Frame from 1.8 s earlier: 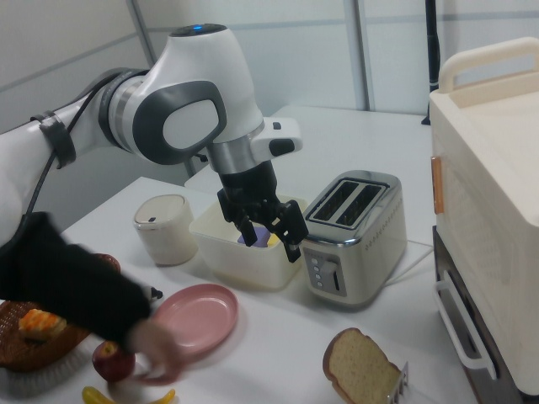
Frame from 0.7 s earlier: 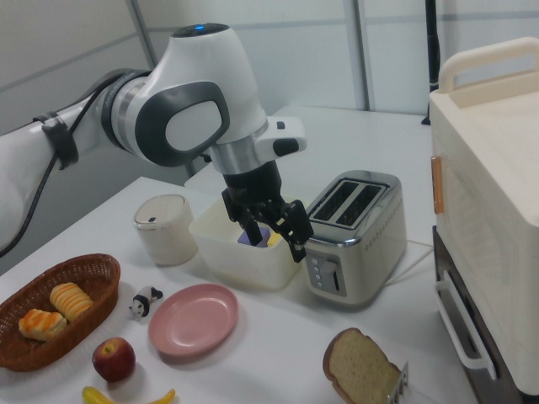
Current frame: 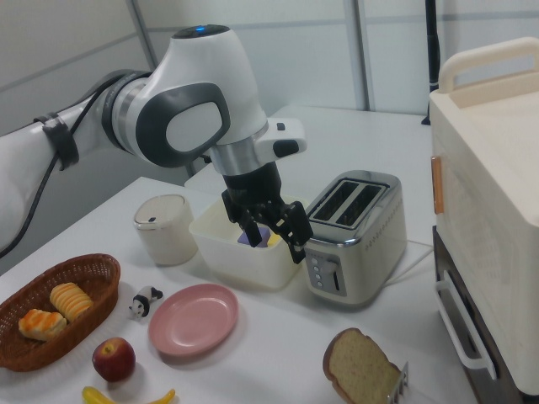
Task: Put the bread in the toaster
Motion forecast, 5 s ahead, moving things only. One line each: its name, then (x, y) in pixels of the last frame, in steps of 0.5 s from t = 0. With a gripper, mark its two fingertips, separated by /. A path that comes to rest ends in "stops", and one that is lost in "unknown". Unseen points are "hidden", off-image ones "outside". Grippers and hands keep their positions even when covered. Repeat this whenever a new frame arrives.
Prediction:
slice of bread: (364, 373) (364, 373) (364, 373) (364, 373) (364, 373) (364, 373) (364, 372) (366, 369) (369, 357) (373, 331) (371, 271)
gripper: (300, 260)/(260, 245) (302, 268)/(262, 255) (308, 288)/(268, 274) (333, 325)/(292, 309) (354, 338)/(314, 322) (357, 347)/(319, 332) (345, 351)/(332, 346) (342, 349)/(339, 347) (349, 338)/(345, 337) (350, 306)/(346, 305) (346, 252)/(343, 250)

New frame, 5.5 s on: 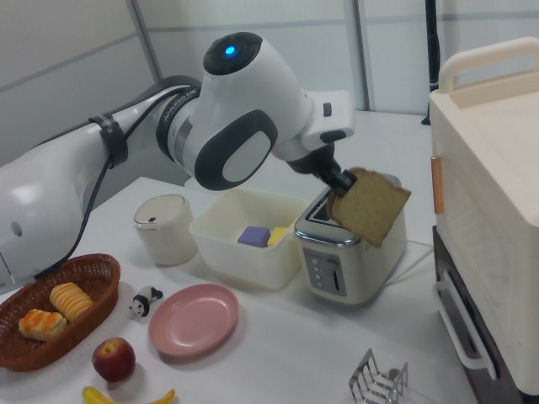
slice of bread: (369, 205) (360, 200) (351, 194) (343, 191) (339, 195) (346, 198) (352, 201) (356, 203) stops
gripper: (344, 191)/(341, 189) (328, 155)/(325, 153) (324, 165)/(321, 163) (317, 188)/(314, 186) (313, 192)/(310, 190) (327, 196)/(305, 182) (331, 194)/(306, 178) (335, 210)/(295, 193) (310, 242)/(266, 229) (316, 252)/(271, 238) unknown

